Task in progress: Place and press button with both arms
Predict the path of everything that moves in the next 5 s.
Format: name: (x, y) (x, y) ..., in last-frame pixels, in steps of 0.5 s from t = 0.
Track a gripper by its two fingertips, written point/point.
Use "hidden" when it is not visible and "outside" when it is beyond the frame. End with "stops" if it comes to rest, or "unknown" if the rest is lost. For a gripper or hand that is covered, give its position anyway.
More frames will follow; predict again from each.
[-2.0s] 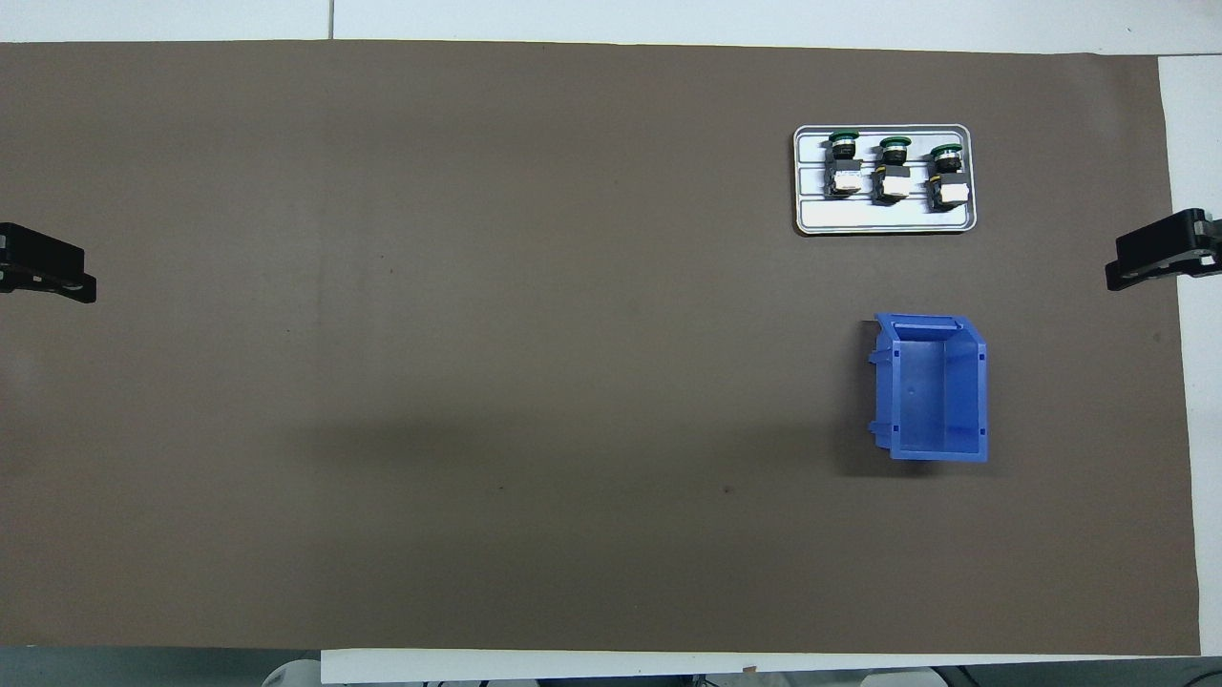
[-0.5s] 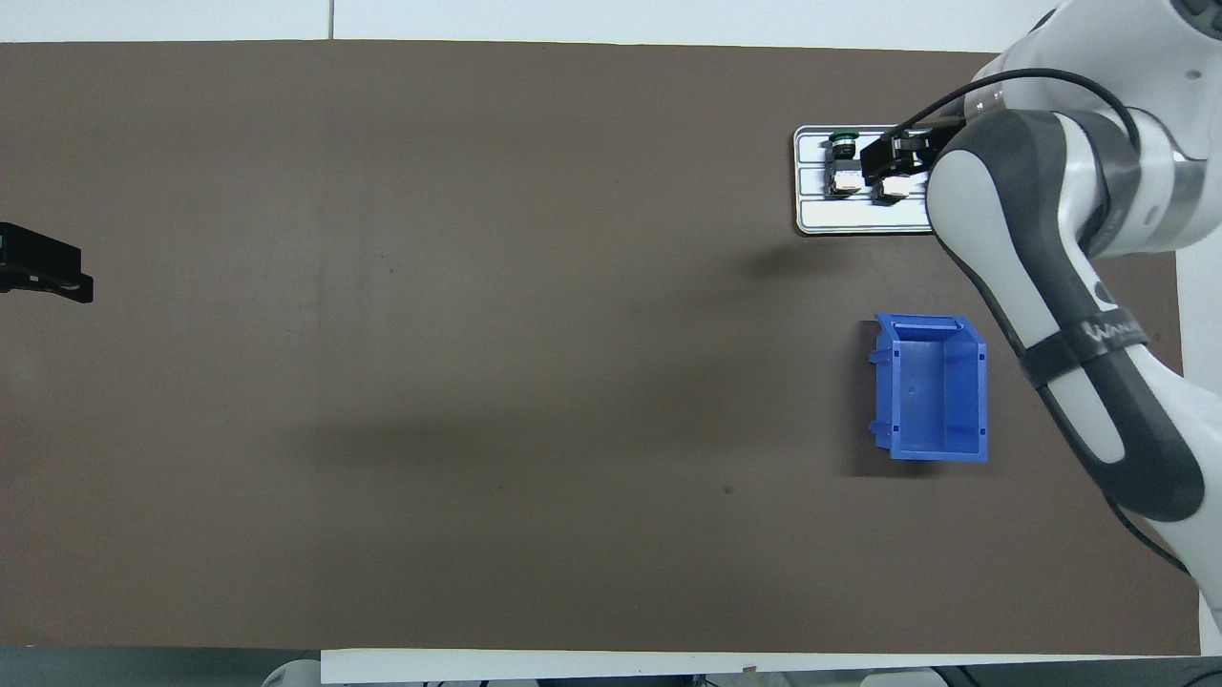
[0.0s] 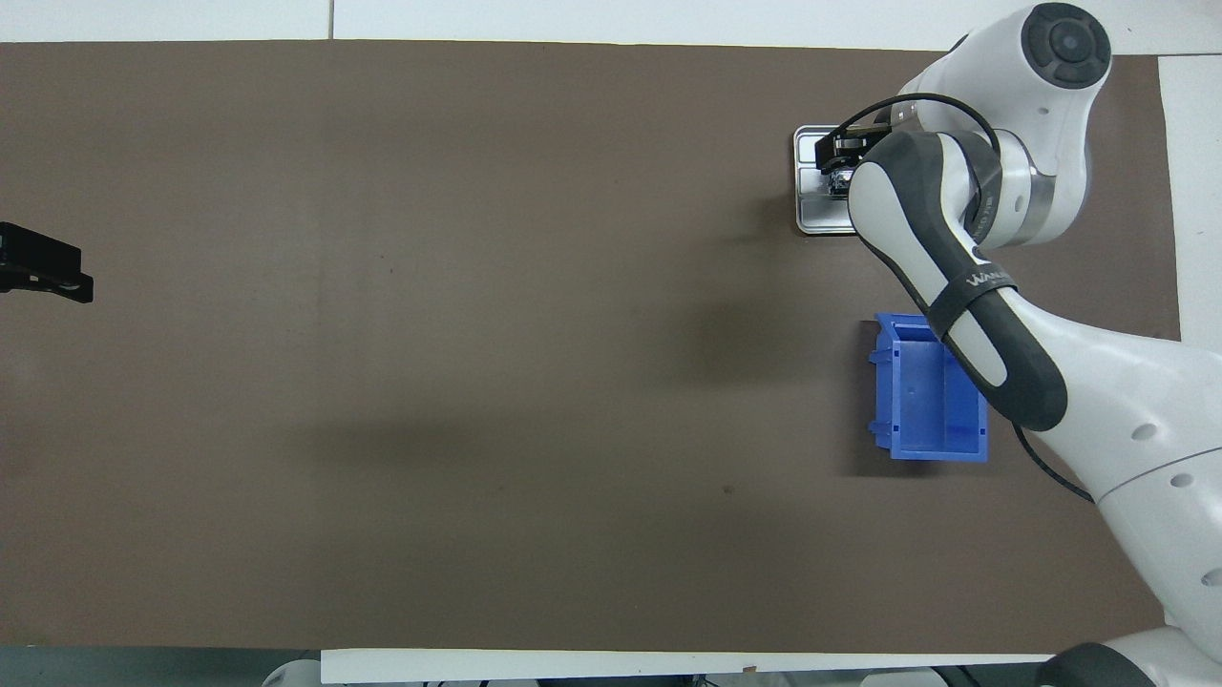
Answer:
robot's right gripper: (880, 163)/(825, 167) (865, 163)/(812, 171) (870, 162)/(817, 171) (865, 165)/(813, 175) (857, 177)/(814, 186) (849, 174)/(822, 180) (742, 206)/(710, 206) (622, 278)/(592, 265) (573, 319)/(557, 290) (556, 356)/(553, 326) (548, 349)/(549, 320)

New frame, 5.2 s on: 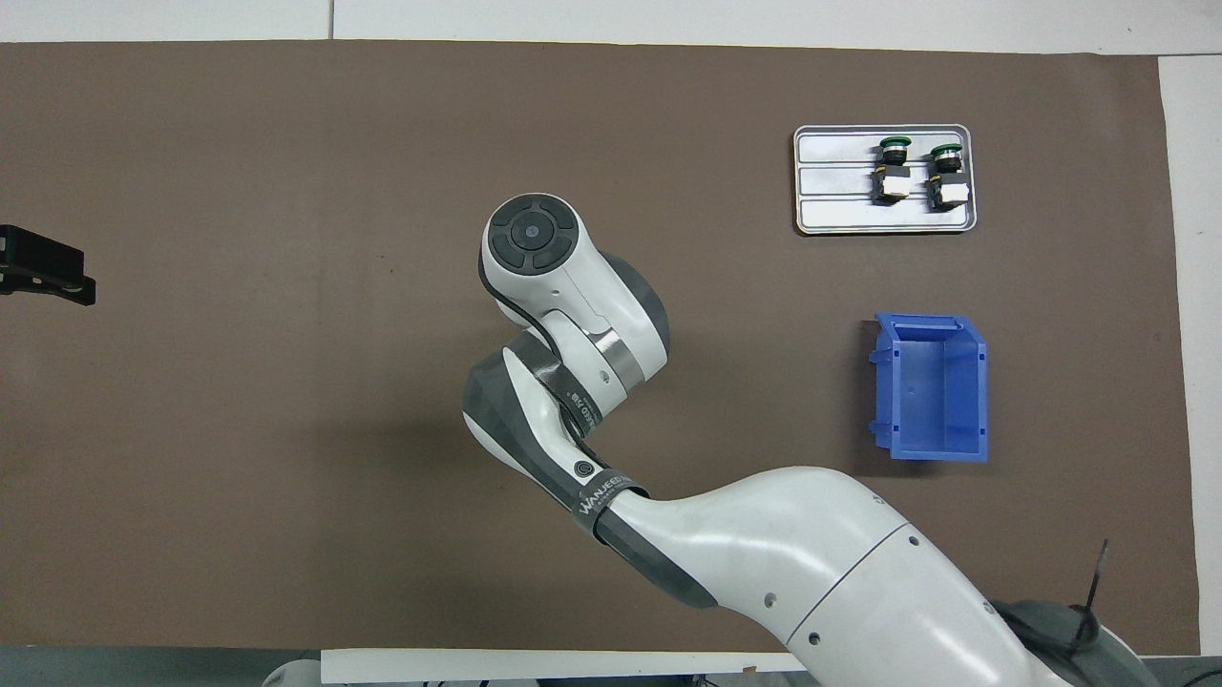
robot's left gripper: (79, 291)/outside (78, 292)/outside (78, 292)/outside (79, 294)/outside (83, 303)/outside (90, 305)/outside (152, 303)/(43, 332) (238, 308)/(140, 355) (388, 303)/(322, 369) (492, 290)/(464, 363) (544, 305)/(530, 376)
robot's right gripper: (548, 350)/(549, 321) (544, 358)/(543, 322) (597, 329)/(578, 259) (826, 263)/(767, 195) (1094, 251)/(1001, 199) outside/(1114, 262) outside/(1111, 299) outside/(1114, 293) outside/(1124, 295) outside/(1142, 298) outside/(1138, 300)

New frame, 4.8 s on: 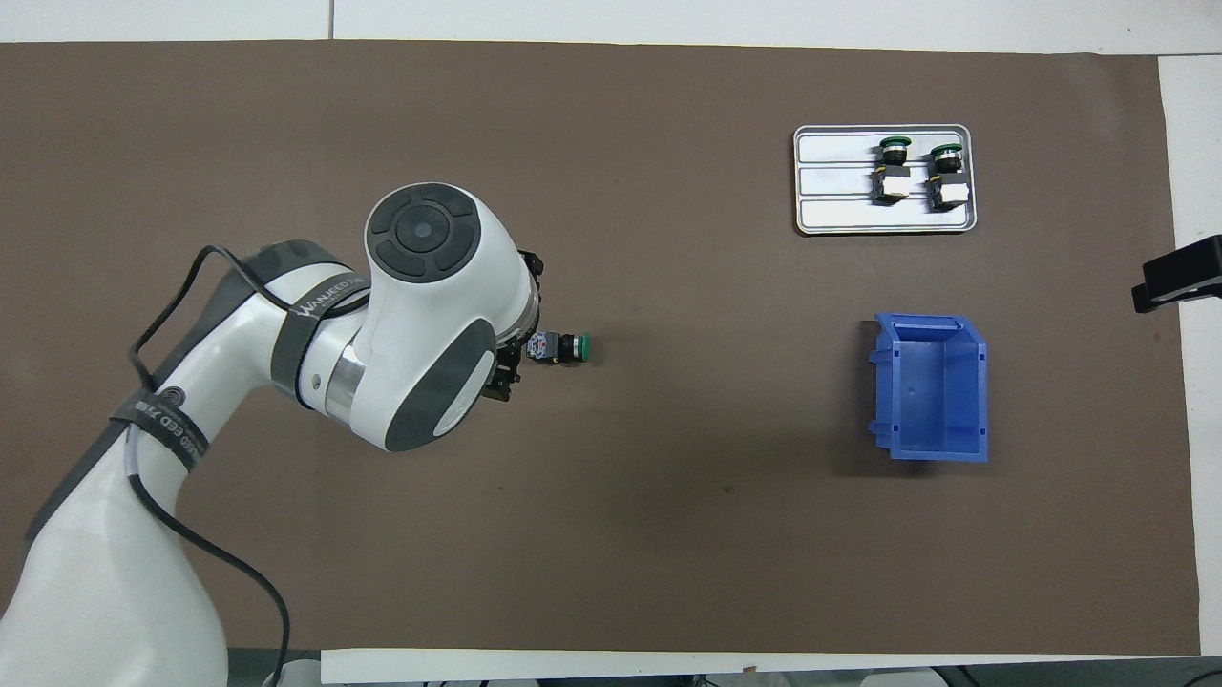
green push button switch: (559, 347) hidden hidden hidden hidden hidden hidden (498, 282) (475, 272) stops
robot's left gripper: (525, 298)/(505, 370) (557, 313)/(547, 380) (570, 313)/(563, 378) (573, 318)/(567, 377) (570, 329)/(568, 366) (570, 335)/(568, 358) (555, 299)/(554, 323) (508, 268)/(507, 293) (479, 255)/(477, 281) (472, 260)/(471, 286) (481, 265)/(484, 291)

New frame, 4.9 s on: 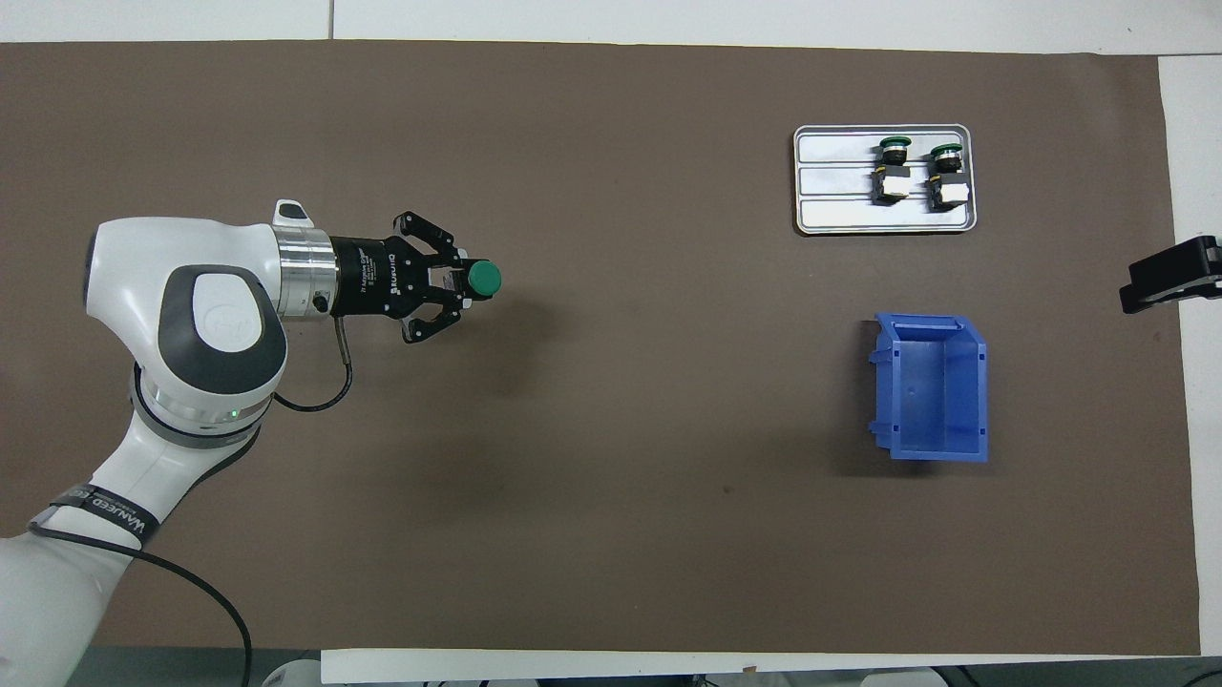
green push button switch: (479, 281) (476, 282) (481, 288) (500, 301) (482, 304) stops
robot's left gripper: (480, 263)/(482, 289) (481, 263)/(485, 289) (481, 271)/(487, 296) (505, 282)/(508, 308) (479, 290)/(480, 315) (481, 289)/(483, 313) (491, 297)/(494, 321) (494, 299)/(497, 323) (491, 295)/(495, 323) (478, 275)/(487, 340) (471, 263)/(482, 334)

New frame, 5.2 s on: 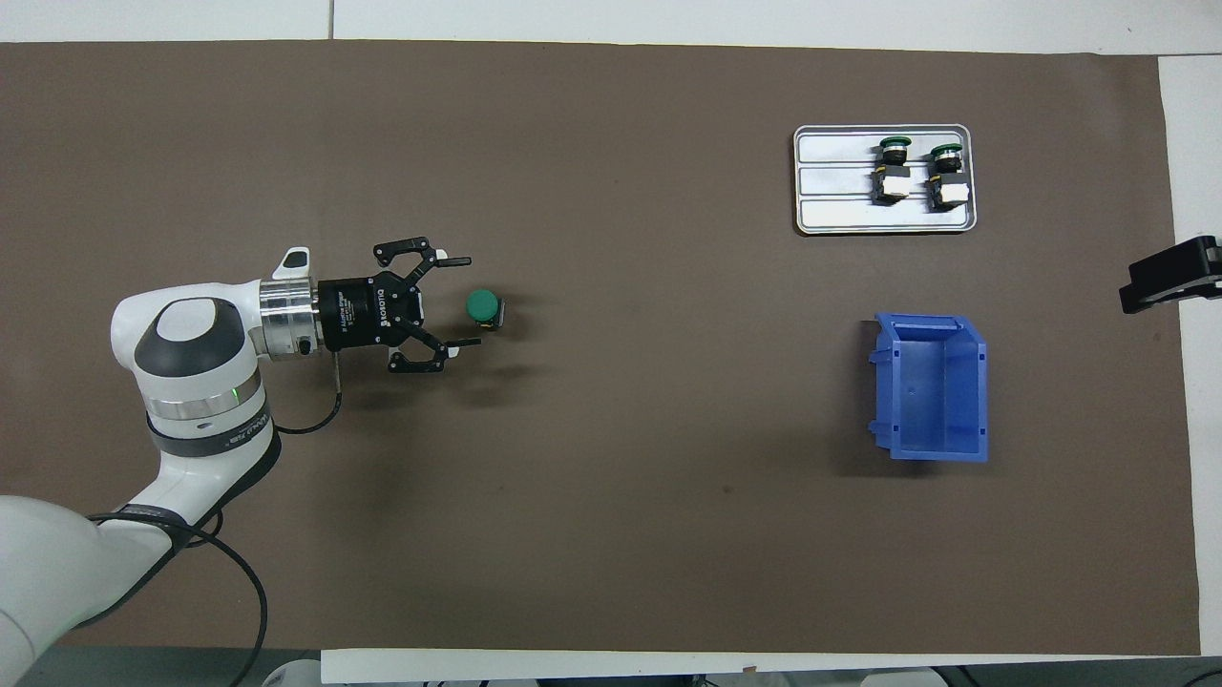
robot's left gripper: (464, 261)/(473, 333) (418, 259)/(414, 335) (415, 257)/(387, 328) (431, 263)/(374, 316) (444, 284)/(403, 299) (469, 299)/(464, 300) (473, 297)/(472, 297) (474, 295)/(474, 295) (476, 297)/(475, 297) (476, 298)/(475, 298) (477, 282)/(458, 286)

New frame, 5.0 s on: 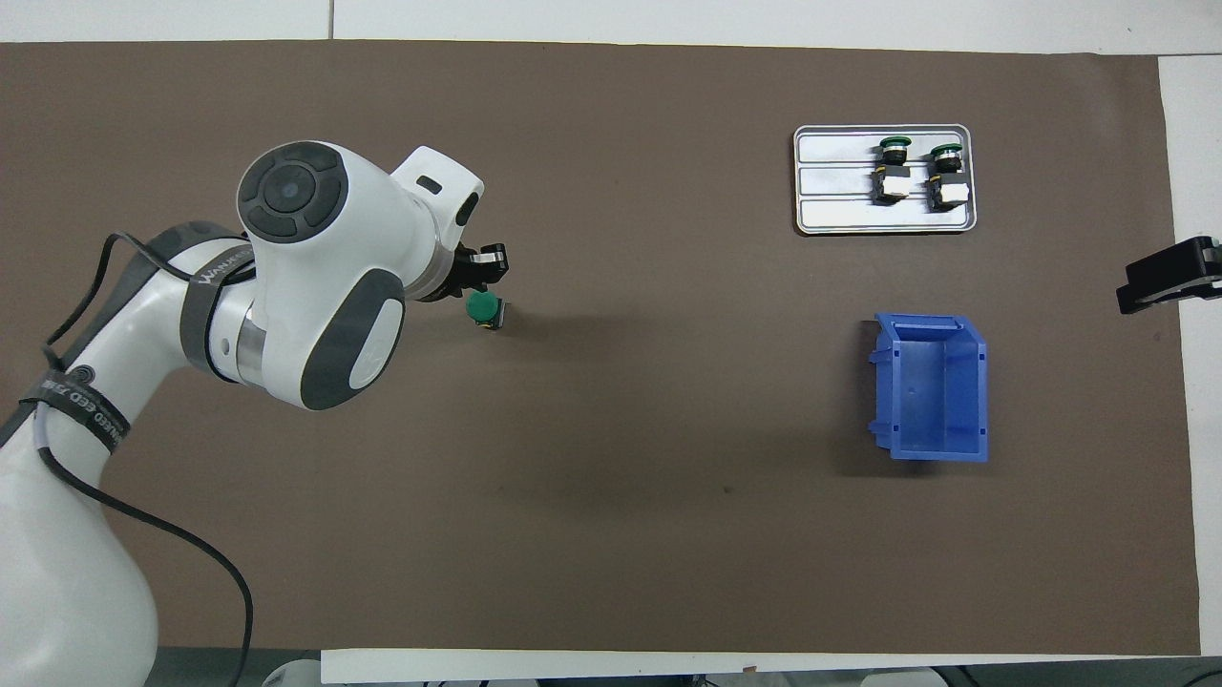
robot's left gripper: (477, 281)/(457, 286) (423, 263)/(347, 288) (246, 271)/(156, 296) (150, 303)/(45, 324) (101, 313)/outside (93, 317)/outside (75, 327)/outside (36, 322)/outside (41, 321)/outside (42, 322)/outside (64, 313)/outside
robot's right gripper: outside/(1129, 301) outside/(1127, 301) (995, 254)/(897, 262) (647, 245)/(561, 237) (540, 273)/(464, 267) (524, 287)/(454, 284) (521, 301)/(458, 298) (507, 314)/(459, 313) (534, 291)/(508, 291) (784, 229)/(755, 233) (948, 307)/(920, 313)

